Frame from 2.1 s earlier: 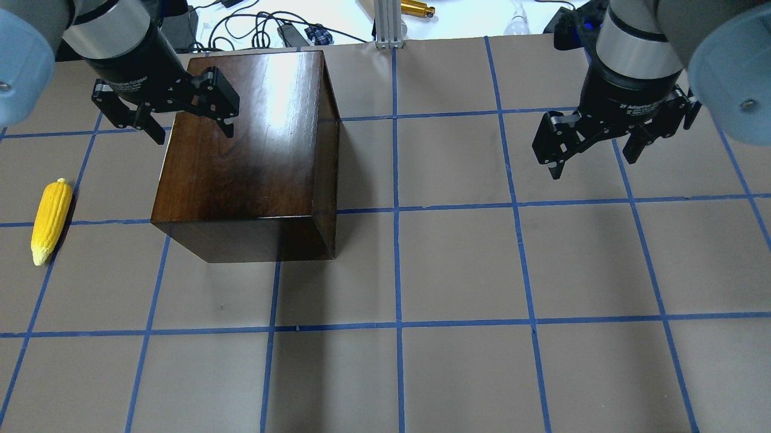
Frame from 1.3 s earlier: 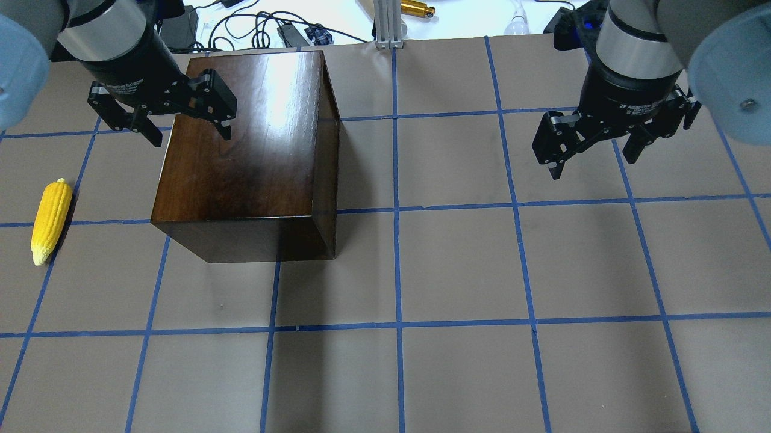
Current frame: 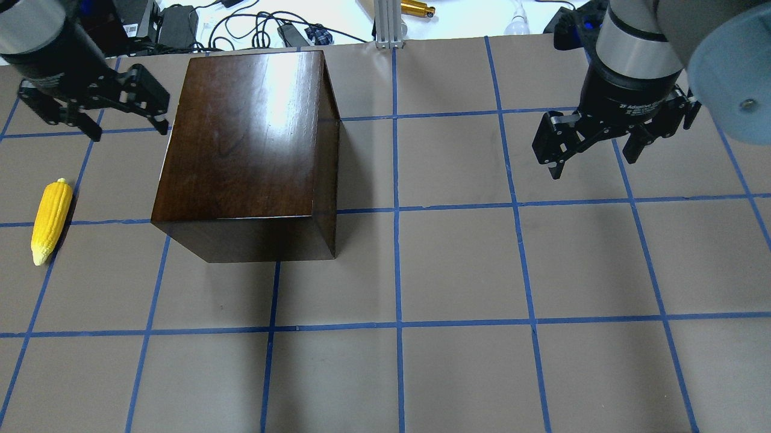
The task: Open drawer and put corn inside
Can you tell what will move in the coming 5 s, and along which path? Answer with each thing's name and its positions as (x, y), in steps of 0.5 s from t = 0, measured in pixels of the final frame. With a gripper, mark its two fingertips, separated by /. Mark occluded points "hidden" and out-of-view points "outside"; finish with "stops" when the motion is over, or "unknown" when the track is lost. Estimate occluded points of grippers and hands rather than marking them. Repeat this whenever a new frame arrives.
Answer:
robot's left gripper: (105, 136)/(166, 130) outside/(58, 145) (12, 176)/(65, 165) (60, 186)/(103, 176) (104, 165)/(136, 154) (126, 162)/(154, 150) (140, 162)/(168, 150) (146, 166)/(173, 155) (150, 169)/(176, 158) (147, 170)/(173, 159) (136, 169)/(162, 158)

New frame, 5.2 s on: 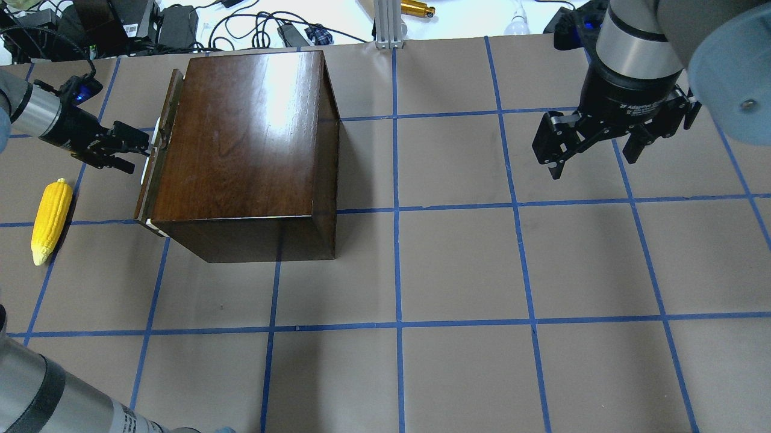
wooden drawer with pale interior: (219, 155) (209, 156) (199, 157) (189, 158) (181, 158) (174, 159) stops
robot's left gripper: (132, 170)/(158, 159) (122, 173)/(148, 162) (111, 176)/(137, 164) (100, 179)/(126, 167) (87, 183)/(112, 171) (82, 183)/(107, 170) (46, 173)/(78, 163) (17, 183)/(55, 179) (23, 200)/(61, 198) (38, 213)/(74, 212) (44, 217)/(80, 216)

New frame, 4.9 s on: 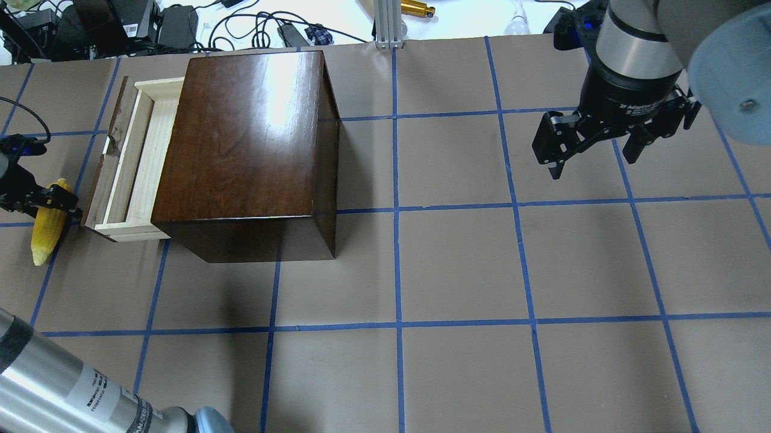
yellow corn cob: (51, 221) (47, 219) (43, 217) (42, 216) (36, 210) (12, 189) (43, 157) (97, 144) (128, 147) (142, 165) (145, 176)
robot's left gripper: (44, 217)/(79, 215) (46, 218)/(81, 217) (58, 218)/(72, 217) (62, 217)/(67, 217) (60, 212)/(62, 212) (41, 192)/(43, 192) (73, 162)/(75, 162) (139, 147)/(141, 147) (136, 149)/(155, 147) (117, 145)/(162, 139) (129, 134)/(182, 124)

